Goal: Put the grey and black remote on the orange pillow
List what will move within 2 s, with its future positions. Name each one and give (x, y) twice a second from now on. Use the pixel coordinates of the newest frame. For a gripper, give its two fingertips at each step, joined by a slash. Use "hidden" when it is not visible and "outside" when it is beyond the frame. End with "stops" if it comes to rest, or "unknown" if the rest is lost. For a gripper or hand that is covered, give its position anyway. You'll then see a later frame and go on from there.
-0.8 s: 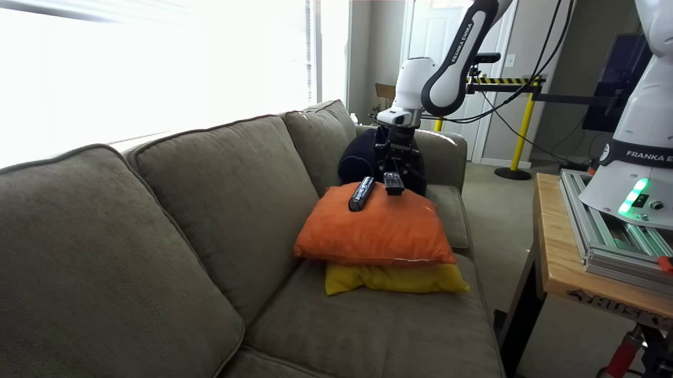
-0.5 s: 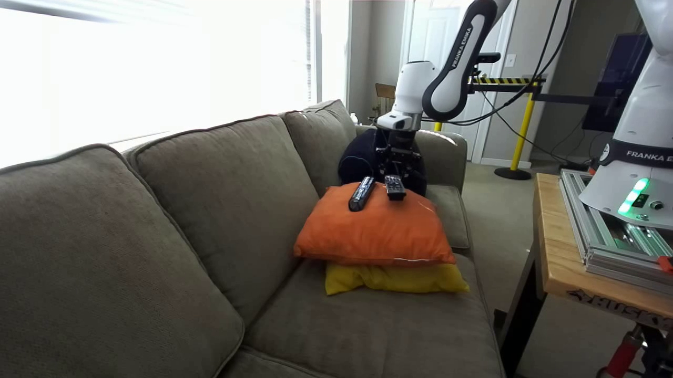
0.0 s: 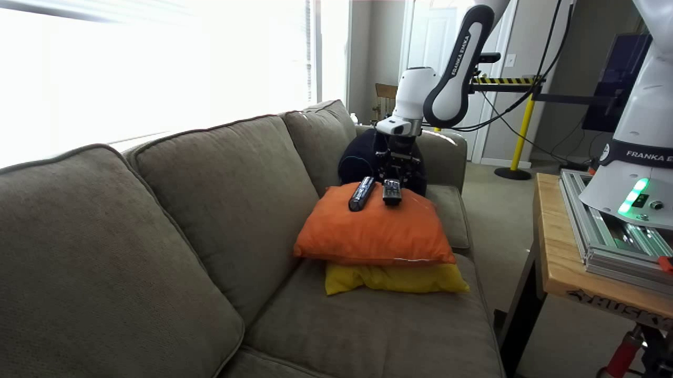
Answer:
gripper: (383, 184)/(399, 187) (379, 182)/(404, 188) (380, 179)/(406, 185) (382, 164)/(405, 169) (380, 155)/(395, 160)

